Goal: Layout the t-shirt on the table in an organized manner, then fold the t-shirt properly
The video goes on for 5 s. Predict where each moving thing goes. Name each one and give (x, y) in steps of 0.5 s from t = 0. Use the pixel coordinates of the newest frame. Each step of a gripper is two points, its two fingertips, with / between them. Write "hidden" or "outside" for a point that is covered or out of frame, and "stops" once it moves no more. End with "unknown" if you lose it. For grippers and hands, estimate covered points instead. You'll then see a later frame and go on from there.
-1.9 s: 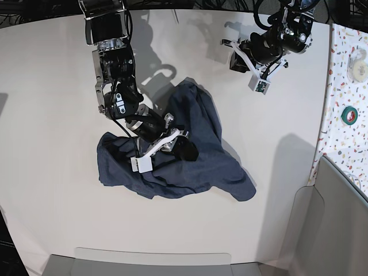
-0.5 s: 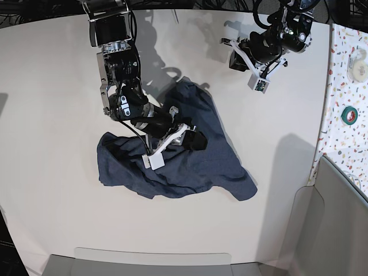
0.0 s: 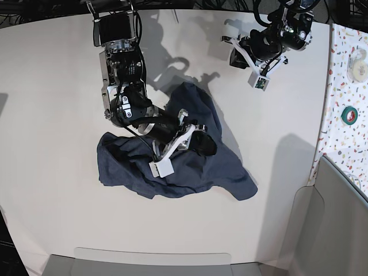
navy blue t-shirt: (178, 155) (177, 159) (179, 160) (179, 163) (179, 166) (179, 166) (179, 166) (180, 166) (181, 167) (182, 168) (183, 169)
robot's left gripper: (234, 63)/(229, 62) (233, 65)/(228, 64) (224, 83)/(219, 82) (188, 108)/(180, 104) (192, 119)/(183, 117) (188, 120)/(174, 119) (187, 114)/(173, 111) (185, 125)/(171, 122) (195, 135)/(182, 130) (195, 142)/(183, 138) (209, 148)/(196, 144)
robot's right gripper: (214, 144)/(213, 144) (219, 177)/(219, 177) (227, 208)/(226, 209) (225, 222)/(224, 222) (220, 221)/(220, 221) (219, 221)/(218, 221) (219, 222)/(218, 222) stops

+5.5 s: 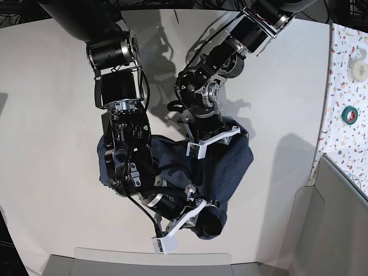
navy blue t-shirt: (184, 170) (184, 173) (179, 174) stops
robot's left gripper: (224, 152)/(211, 150) (230, 157)/(229, 157) (229, 154)/(225, 153) (228, 139)/(215, 137) (224, 141)/(211, 139) (220, 158)/(204, 155) (209, 164)/(192, 161) (206, 168)/(188, 164) (237, 178)/(220, 176) (234, 173)/(218, 171) (223, 173)/(207, 170)
robot's right gripper: (220, 224)/(219, 224) (219, 225)/(218, 225) (204, 225)/(204, 225) (193, 234)/(192, 234) (195, 235)/(194, 235) (195, 235)/(194, 235) (182, 243)/(181, 243) (177, 244)/(176, 245) (177, 241)/(176, 241) (179, 240)/(179, 240) (180, 239)/(179, 240)

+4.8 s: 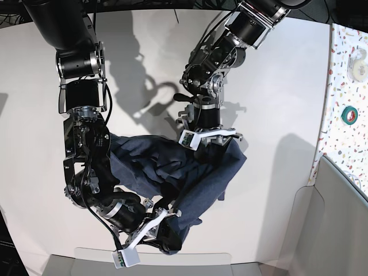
navy blue t-shirt: (178, 175) (178, 177) (178, 175) (178, 172) (197, 165) (224, 156) (276, 166) (306, 198) (317, 201) (297, 180) (272, 158)
robot's left gripper: (220, 165)/(205, 162) (223, 180)/(207, 177) (216, 183)/(215, 183) (255, 166)/(254, 166) (293, 153)/(292, 153) (319, 138)/(317, 139) outside outside outside outside (334, 180)/(333, 181)
robot's right gripper: (180, 240)/(179, 240) (180, 237)/(179, 238) (180, 237)/(179, 238) (167, 223)/(167, 223) (178, 199)/(177, 199) (215, 206)/(214, 206) (280, 240)/(279, 241) outside outside outside (224, 202)/(224, 203)

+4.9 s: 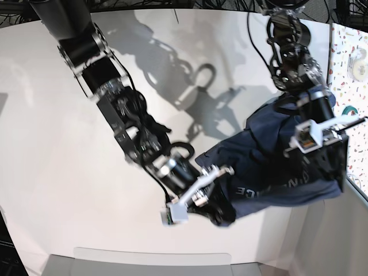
navy blue t-shirt: (275, 161) (264, 151) (247, 139) (212, 129) (191, 133) (184, 134) (182, 135) (181, 135) (180, 134) (169, 132) (140, 126)
robot's left gripper: (351, 190)/(349, 191) (313, 156)/(312, 157) (275, 109)/(274, 109) (195, 71)/(194, 70) (160, 56)/(160, 55) (161, 58)/(161, 57) (174, 60)/(174, 60) (226, 90)/(226, 89) (244, 91)/(244, 91) (246, 98)/(245, 98) (247, 95)/(247, 94)
robot's right gripper: (237, 225)/(236, 226) (200, 161)/(199, 161) (143, 137)/(142, 138) (105, 139)/(104, 140) (89, 162)/(88, 163) (94, 153)/(92, 154) (64, 163)/(31, 165) (92, 178)/(56, 170) (139, 130)/(138, 130) (116, 110)/(116, 110) (83, 107)/(83, 107)

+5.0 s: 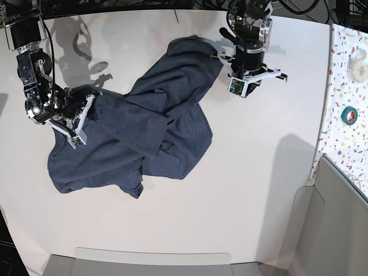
navy blue t-shirt: (139, 125) (143, 125) (141, 124) (141, 126) (151, 140) stops
robot's left gripper: (243, 95)/(242, 94) (235, 143)/(234, 143) (197, 156)/(196, 156) (186, 150)/(185, 150) (258, 167)/(258, 167) (256, 197)/(242, 200) (244, 161)/(223, 162) (276, 128)/(257, 134) (278, 121)/(259, 126) (278, 118)/(259, 123) (278, 117)/(259, 122)
robot's right gripper: (86, 106)/(86, 106) (98, 102)/(98, 102) (97, 95)/(97, 95) (94, 87)/(94, 87) (84, 79)/(84, 79) (74, 88)/(74, 88) (73, 125)/(66, 128) (158, 101)/(139, 117) (142, 101)/(124, 115) (148, 97)/(130, 111) (148, 101)/(130, 115)

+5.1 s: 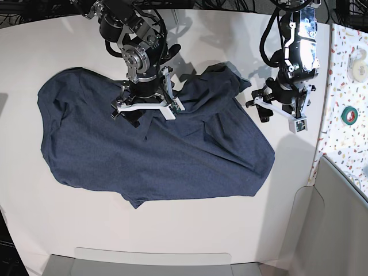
navy blue t-shirt: (154, 140) (154, 140) (153, 136) (150, 129) (148, 126) (148, 126) (147, 125) (146, 121) stops
robot's left gripper: (278, 115)/(258, 120) (278, 114)/(258, 119) (278, 114)/(259, 120) (278, 116)/(259, 120) (279, 119)/(260, 124) (278, 117)/(259, 122) (277, 117)/(259, 122) (278, 116)/(259, 121) (278, 115)/(259, 120) (275, 101)/(259, 105) (279, 102)/(265, 105)
robot's right gripper: (147, 104)/(130, 118) (133, 112)/(133, 112) (137, 99)/(137, 99) (142, 50)/(141, 51) (131, 28)/(131, 29) (105, 35)/(105, 35) (109, 24)/(109, 25) outside outside (111, 57)/(111, 57) (83, 77)/(83, 77)

